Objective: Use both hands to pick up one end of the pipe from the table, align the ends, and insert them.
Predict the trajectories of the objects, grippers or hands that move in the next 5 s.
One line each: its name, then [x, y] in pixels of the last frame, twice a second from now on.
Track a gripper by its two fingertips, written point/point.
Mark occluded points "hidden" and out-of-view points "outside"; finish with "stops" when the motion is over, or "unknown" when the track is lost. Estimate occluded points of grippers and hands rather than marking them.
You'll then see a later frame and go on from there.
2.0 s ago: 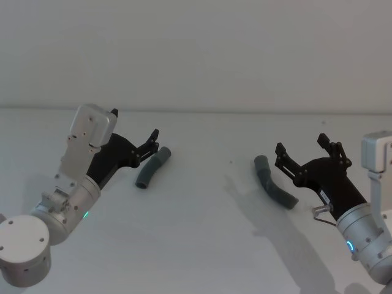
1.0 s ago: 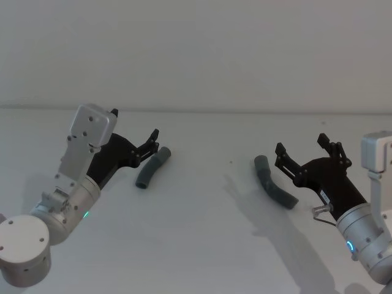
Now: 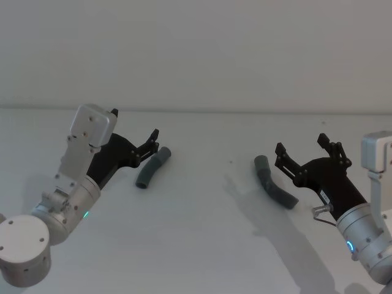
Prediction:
robot's left gripper: [118, 112]/[156, 133] [118, 112]/[156, 133] [118, 112]/[156, 133] [118, 110]/[156, 131] [122, 114]/[159, 133] [130, 125]/[164, 140] [129, 135]/[162, 151] [133, 142]/[166, 156] [139, 149]/[170, 163] [141, 154]/[171, 169] [144, 152]/[173, 167]
robot's right gripper: [280, 144]/[321, 134] [280, 144]/[321, 134] [280, 144]/[321, 134] [279, 144]/[320, 134] [277, 148]/[317, 137] [275, 151]/[314, 138] [271, 155]/[309, 143] [267, 159]/[305, 147] [263, 163]/[301, 151] [259, 166]/[296, 153] [251, 173]/[287, 159]

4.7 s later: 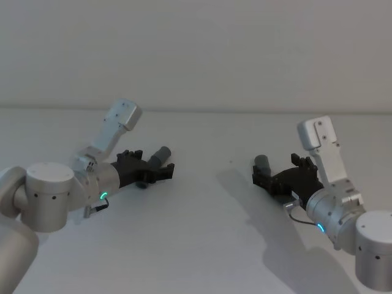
robot's left gripper: [142, 154]/[172, 168] [144, 151]/[174, 166] [144, 150]/[173, 166] [145, 151]/[174, 168] [145, 153]/[174, 169] [149, 154]/[172, 167] [155, 158]/[165, 164] stops
robot's right gripper: [256, 167]/[292, 155] [249, 178]/[283, 163] [245, 182]/[279, 167] [245, 184]/[279, 169] [246, 184]/[280, 170] [251, 182]/[275, 172] [259, 179]/[268, 176] stops

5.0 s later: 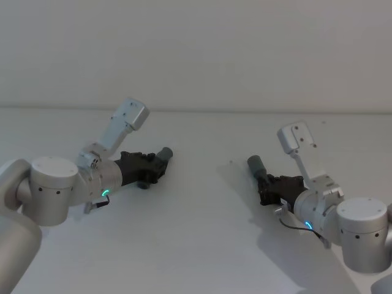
gray pipe with white connector: [156, 166] [156, 166] [156, 166] [156, 166] [156, 166] [156, 166] [160, 156] [166, 135] [173, 119] [184, 110] [196, 104]
curved gray pipe: [268, 184] [268, 184] [268, 184] [268, 184] [268, 184] [268, 184] [269, 178] [274, 155] [280, 139] [287, 132] [293, 127]
robot's left gripper: [155, 158]/[165, 164] [155, 158]/[165, 164] [155, 158]/[165, 164] [155, 158]/[165, 164] [155, 158]/[165, 164] [155, 158]/[165, 164] [159, 147]/[169, 154] [166, 125]/[175, 134] [172, 108]/[178, 119] [185, 97]/[187, 111] [201, 97]/[200, 111]
robot's right gripper: [261, 179]/[267, 177] [261, 179]/[267, 177] [261, 179]/[267, 177] [261, 179]/[267, 177] [261, 179]/[267, 177] [261, 179]/[267, 177] [263, 172]/[268, 170] [268, 151]/[274, 148] [273, 131]/[278, 128] [278, 122]/[283, 117] [285, 124]/[288, 119]

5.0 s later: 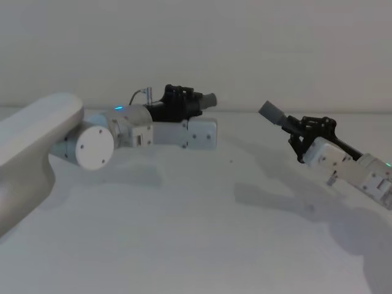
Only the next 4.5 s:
gray pipe with white connector: [196, 104] [213, 112] [222, 119] [225, 122] stops
curved gray pipe: [293, 127] [297, 130] [299, 127] [298, 127] [296, 128] [292, 127] [287, 128] [285, 124] stops
robot's left gripper: [201, 97]/[200, 111] [219, 106]/[215, 119] [227, 114]/[221, 126] [229, 117]/[223, 128] stops
robot's right gripper: [285, 124]/[288, 119] [292, 131]/[294, 125] [292, 126]/[295, 120] [294, 127]/[296, 121] [292, 129]/[294, 123] [286, 129]/[287, 123] [283, 129]/[284, 124] [280, 124]/[282, 118] stops

